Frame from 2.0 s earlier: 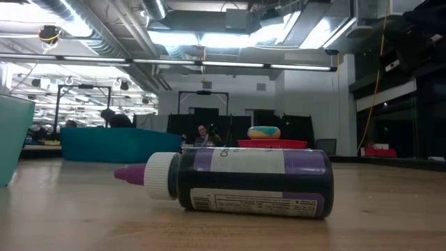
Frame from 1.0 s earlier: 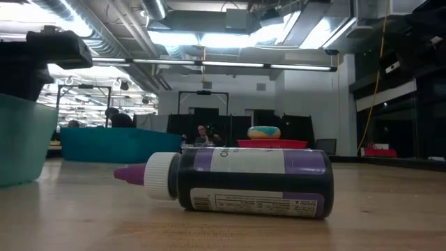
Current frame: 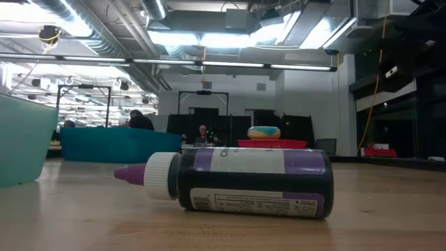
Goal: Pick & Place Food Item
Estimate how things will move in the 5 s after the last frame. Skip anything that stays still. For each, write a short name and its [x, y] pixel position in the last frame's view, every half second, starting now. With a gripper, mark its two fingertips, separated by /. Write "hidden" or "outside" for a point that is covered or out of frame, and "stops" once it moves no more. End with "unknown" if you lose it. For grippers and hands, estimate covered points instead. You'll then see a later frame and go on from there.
dark bottle with purple nozzle: [236, 181] [236, 181] [236, 181] [235, 181] [231, 178] [212, 175] [169, 105] [51, 45] [19, 68] hidden hidden
mint green plastic bin: [21, 140] [21, 140] [21, 140] [21, 140] [21, 140] [21, 140] [21, 140] [21, 140] [21, 140] [29, 140] [39, 140]
robot's left gripper: outside [181, 29]/[167, 18] [194, 68]/[180, 51] [240, 134]/[245, 134] [221, 162]/[224, 166] [200, 190]/[200, 198] [175, 105]/[182, 102] [38, 52]/[50, 46] outside outside outside/[15, 163]
robot's right gripper: [398, 20]/[381, 37] [405, 17]/[387, 36] [407, 37]/[389, 55] [437, 26]/[411, 47] [442, 24]/[414, 46] [440, 25]/[412, 46] [438, 26]/[411, 47] outside/[422, 48] outside/[430, 58] outside/[430, 66] outside/[444, 66]

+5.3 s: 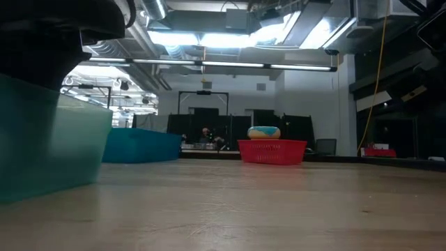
robot's left gripper: outside/[37, 159] [72, 77]/[113, 60] outside outside outside outside outside outside outside [53, 22]/outside [54, 20]/outside

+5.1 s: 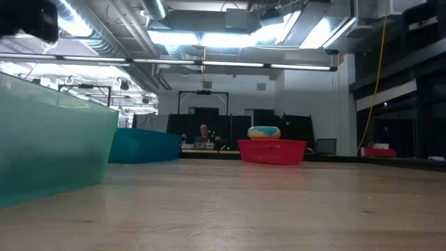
robot's left gripper: outside outside outside [30, 3]/outside [32, 5]/outside [33, 9]/outside [28, 11]/outside [29, 11]/outside [30, 10]/outside [87, 38]/[54, 16] [121, 64]/[117, 53]
robot's right gripper: outside outside outside outside outside outside outside outside outside [441, 21]/[411, 37] [396, 40]/[379, 52]

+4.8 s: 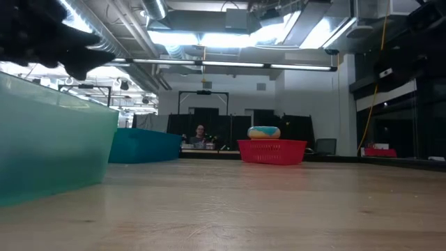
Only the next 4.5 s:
robot's left gripper: [113, 56]/[100, 42] [122, 62]/[122, 51] stops

